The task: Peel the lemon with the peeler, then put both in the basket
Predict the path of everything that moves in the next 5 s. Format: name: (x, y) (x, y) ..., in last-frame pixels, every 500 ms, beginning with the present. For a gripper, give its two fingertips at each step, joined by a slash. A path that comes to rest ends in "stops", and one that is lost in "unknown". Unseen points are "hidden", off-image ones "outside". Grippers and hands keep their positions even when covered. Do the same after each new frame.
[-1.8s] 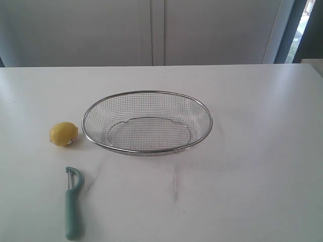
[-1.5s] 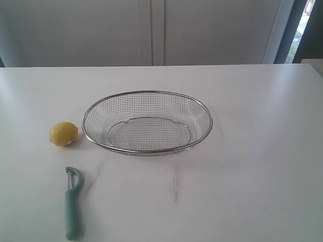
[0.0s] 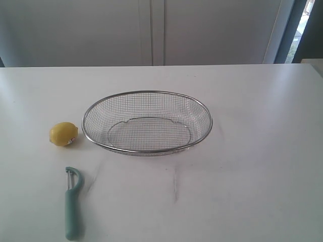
robot's right gripper: outside outside outside (276, 151)/(276, 151) (230, 164)/(230, 164) (197, 184)/(197, 184) (146, 187)/(146, 187) (101, 187)/(102, 187) (70, 189)/(70, 189) (60, 202)/(81, 195) (50, 204)/(74, 195)

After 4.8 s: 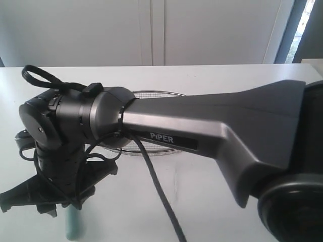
teal peeler: (74, 204) (74, 204) (74, 204) (74, 203) (77, 201) (74, 188) (72, 172) (90, 148) (126, 113) (166, 90) (214, 93)
robot's right gripper: (53, 212)/(77, 203) (63, 209)/(85, 199) (57, 216)/(79, 206) (64, 221)/(83, 212) (72, 223)/(86, 215) (68, 212)/(83, 203) (60, 195)/(77, 186) (74, 170)/(89, 161) (120, 122)/(133, 117) (160, 101)/(173, 98) (206, 104)/(220, 103)

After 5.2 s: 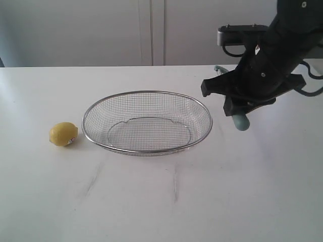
teal peeler: (231, 98) (210, 122) (210, 125) stops
robot's right gripper: (225, 112)/(238, 111) (205, 135)/(218, 134) (206, 139)/(219, 139) stops

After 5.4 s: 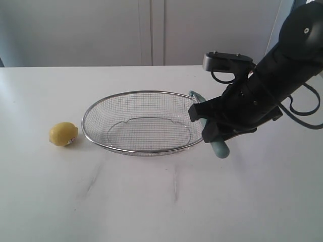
robot's left gripper: outside outside outside outside (9, 150)/(10, 150) (15, 146)/(16, 146) (42, 138)/(43, 138) (41, 121)/(59, 133) (45, 120)/(65, 136) (56, 119)/(74, 135) (62, 131)/(79, 145)

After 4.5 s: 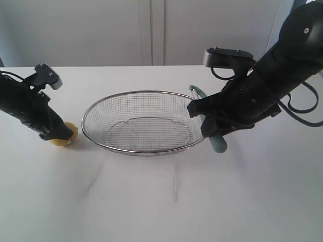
teal peeler: (208, 119) (208, 118) (208, 118) (208, 118) (208, 117) (208, 118) (208, 122) (209, 126) stops
yellow lemon: (64, 134) (64, 134) (64, 134) (65, 134) (62, 121) (61, 109) (64, 110) (65, 101) (76, 93) (120, 92) (140, 74)
robot's left gripper: (56, 119)/(74, 135) (62, 131)/(79, 145) (63, 131)/(77, 143) (63, 131)/(77, 142) (60, 122)/(75, 134) (59, 102)/(73, 116) (63, 109)/(76, 120) (63, 103)/(75, 114) (69, 93)/(80, 103) (122, 91)/(134, 109) (148, 67)/(162, 86)
robot's right gripper: (203, 134)/(215, 133) (203, 133)/(215, 132) (203, 133)/(215, 132) (202, 132)/(215, 132) (202, 131)/(215, 131) (202, 131)/(215, 131) (203, 134)/(215, 134) (205, 142)/(217, 141) (204, 144)/(217, 143) (202, 141)/(215, 141) (205, 142)/(217, 140)

